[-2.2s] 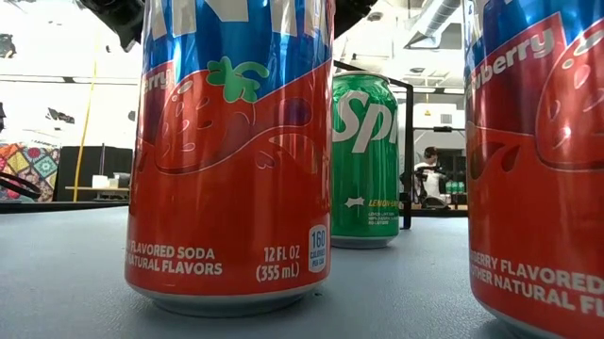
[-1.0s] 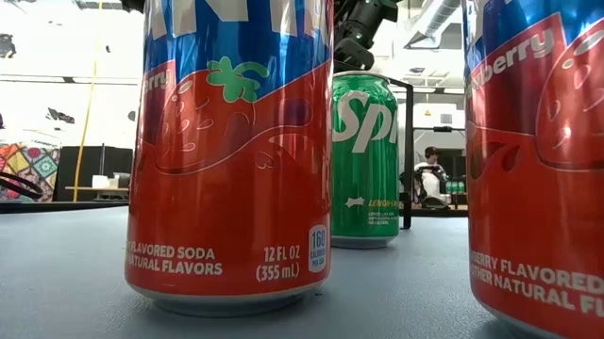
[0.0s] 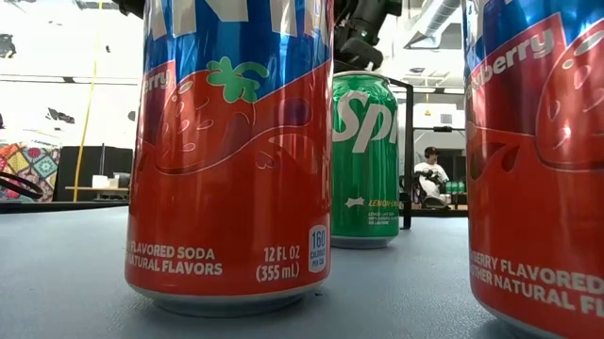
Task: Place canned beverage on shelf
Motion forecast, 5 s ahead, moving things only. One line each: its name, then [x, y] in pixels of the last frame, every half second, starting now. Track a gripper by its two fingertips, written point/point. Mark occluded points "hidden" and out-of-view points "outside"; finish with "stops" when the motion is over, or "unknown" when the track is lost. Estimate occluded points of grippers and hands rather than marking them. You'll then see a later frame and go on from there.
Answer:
left gripper: outside outside outside outside outside outside outside [392, 74]/[363, 82] [396, 64]/[375, 78] [396, 46]/[380, 67] [401, 49]/[371, 80]

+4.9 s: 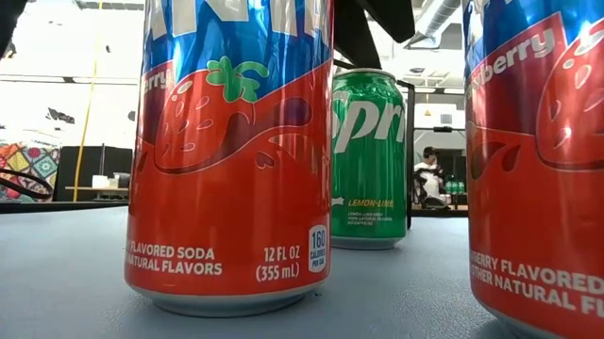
green Sprite can: [365, 159] [365, 159] [366, 159] [375, 146] [393, 102] hidden hidden hidden hidden hidden hidden
left gripper: [404, 40]/[375, 78] [392, 86]/[359, 89] [388, 85]/[367, 89] [401, 66]/[373, 72] [414, 10]/[379, 23] outside outside outside outside outside outside

